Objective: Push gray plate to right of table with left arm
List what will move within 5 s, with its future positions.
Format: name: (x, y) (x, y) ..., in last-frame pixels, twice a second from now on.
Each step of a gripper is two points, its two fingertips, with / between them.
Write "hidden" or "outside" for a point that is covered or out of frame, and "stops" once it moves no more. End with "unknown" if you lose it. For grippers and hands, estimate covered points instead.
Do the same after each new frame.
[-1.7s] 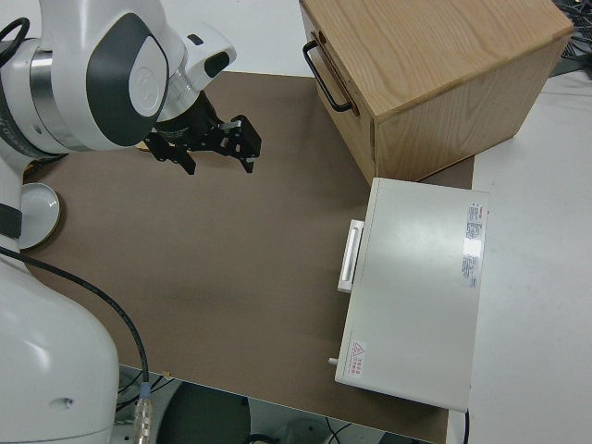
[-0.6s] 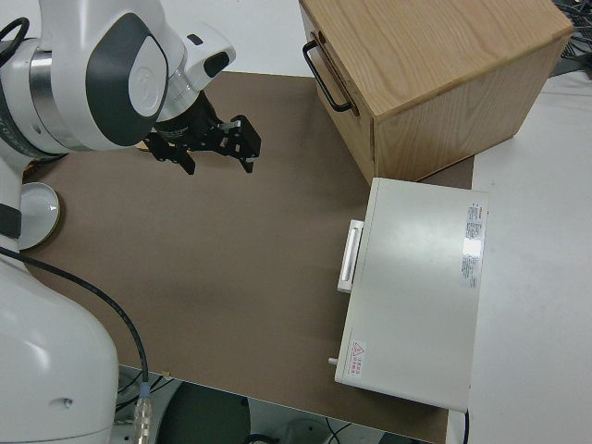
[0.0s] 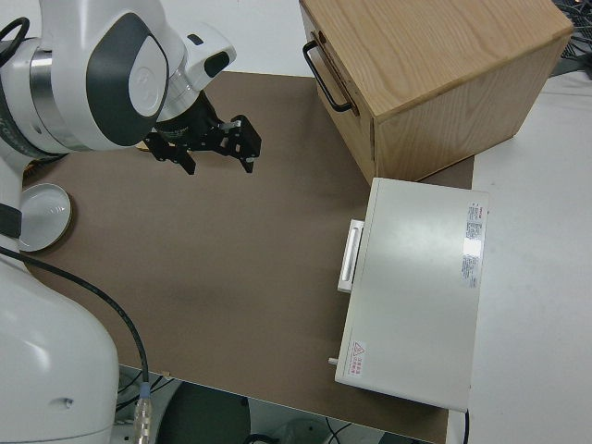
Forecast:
gray plate: (38, 217) (74, 228) (109, 239) (140, 248) (161, 253) (182, 259) (194, 262) stops
left gripper: (12, 223)/(14, 218) (47, 234)/(49, 229) (81, 245)/(83, 240) (111, 255)/(113, 249) (131, 261)/(133, 256) (151, 268)/(153, 262) (153, 270)/(162, 265) (127, 264)/(155, 260) outside outside outside

